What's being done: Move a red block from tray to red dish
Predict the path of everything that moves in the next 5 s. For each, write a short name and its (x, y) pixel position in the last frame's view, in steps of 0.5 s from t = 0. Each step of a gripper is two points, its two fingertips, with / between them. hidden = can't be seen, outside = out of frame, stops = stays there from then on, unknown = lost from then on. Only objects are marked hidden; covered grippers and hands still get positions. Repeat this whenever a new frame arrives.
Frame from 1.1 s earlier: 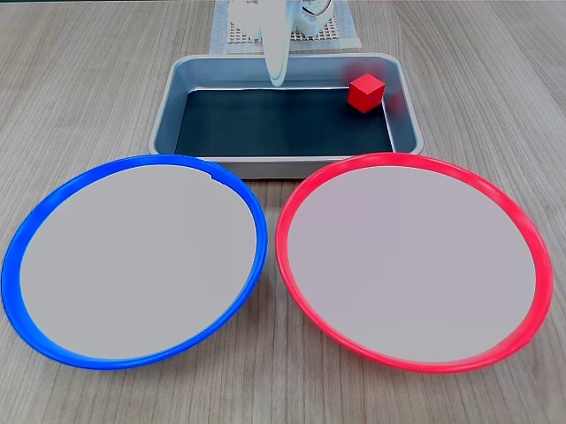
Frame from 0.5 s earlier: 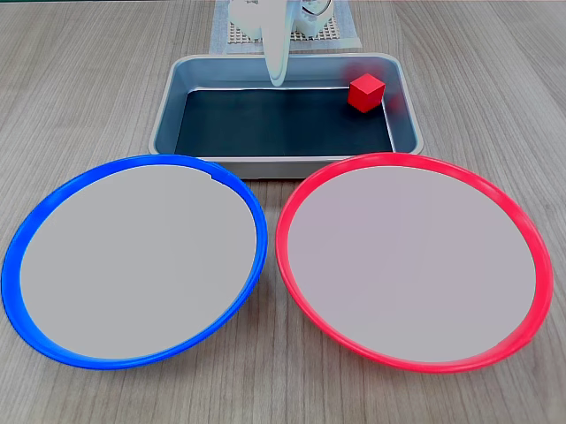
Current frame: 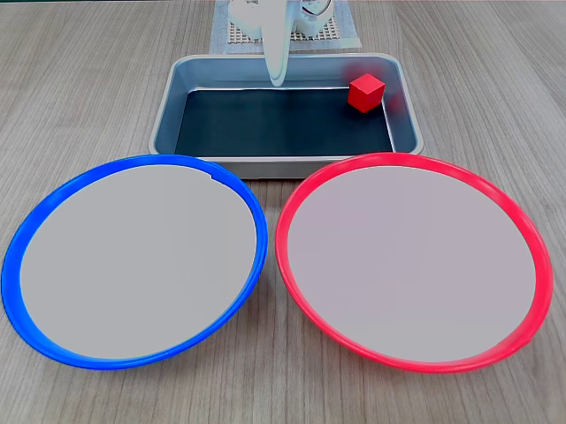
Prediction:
red block: (366, 93) (366, 93) (366, 93) (366, 93) (366, 93) (365, 93) (365, 93) (370, 132) (378, 181) (383, 229) (386, 275)
white robot gripper: (276, 85)/(280, 83) outside (300, 56)/(343, 55) (329, 75)/(368, 65) (336, 83)/(374, 71) (338, 89)/(374, 75) (340, 95)/(375, 80) (345, 138)/(387, 125) (351, 189)/(403, 180) (357, 219)/(411, 213) (363, 216)/(407, 209)

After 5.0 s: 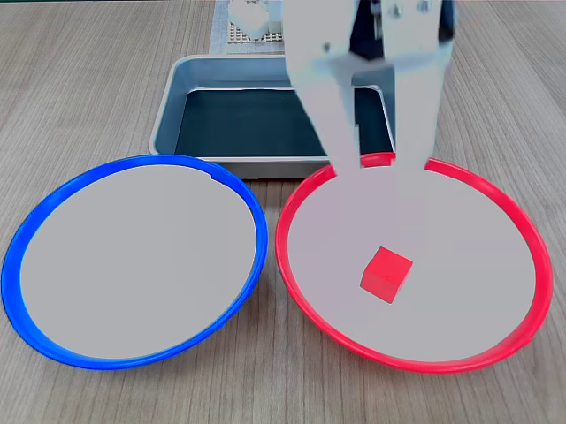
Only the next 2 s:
white robot gripper: (363, 216)/(407, 209) outside (265, 75)/(269, 73) (265, 85)/(269, 83) (264, 85)/(268, 83)

